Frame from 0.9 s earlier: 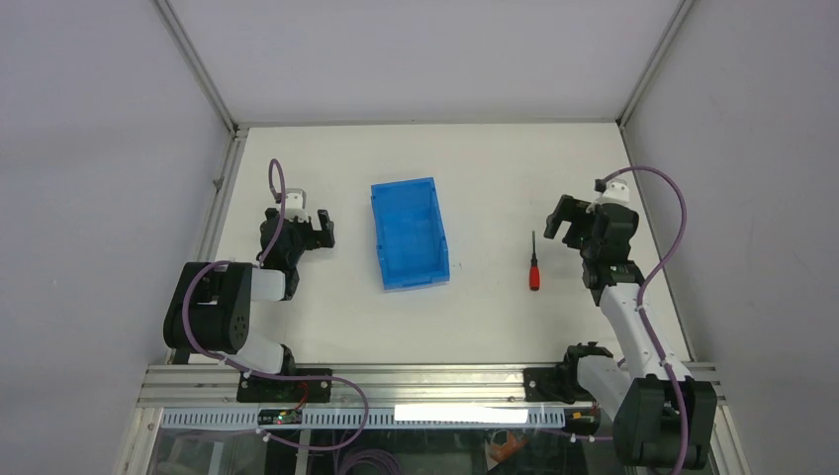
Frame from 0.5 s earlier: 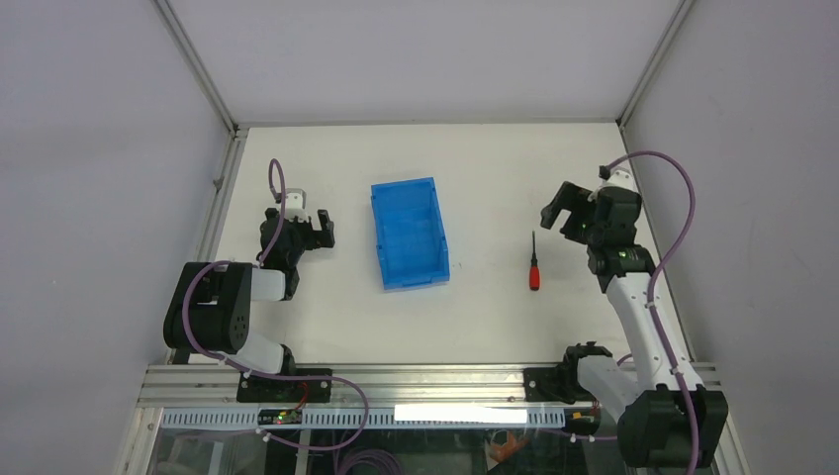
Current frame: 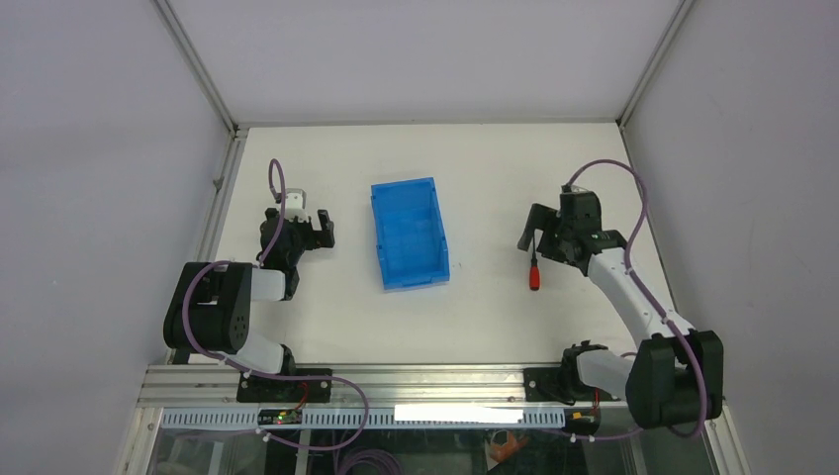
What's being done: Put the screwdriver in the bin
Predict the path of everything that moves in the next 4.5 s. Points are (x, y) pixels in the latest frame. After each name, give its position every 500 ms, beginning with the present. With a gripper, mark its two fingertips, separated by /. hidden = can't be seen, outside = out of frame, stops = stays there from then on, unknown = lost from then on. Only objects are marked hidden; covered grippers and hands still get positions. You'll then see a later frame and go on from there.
red-handled screwdriver: (534, 261) (534, 261) (527, 226) (521, 190) (443, 209) (406, 236) (407, 246) stops
robot's right gripper: (520, 243)/(555, 255) (522, 269)/(545, 278) (539, 272)/(545, 274) (525, 204)/(531, 205) (420, 216)/(426, 214) (409, 245)/(414, 242) (407, 256)/(421, 248) (403, 221)/(439, 206) (520, 195)/(562, 199) unknown

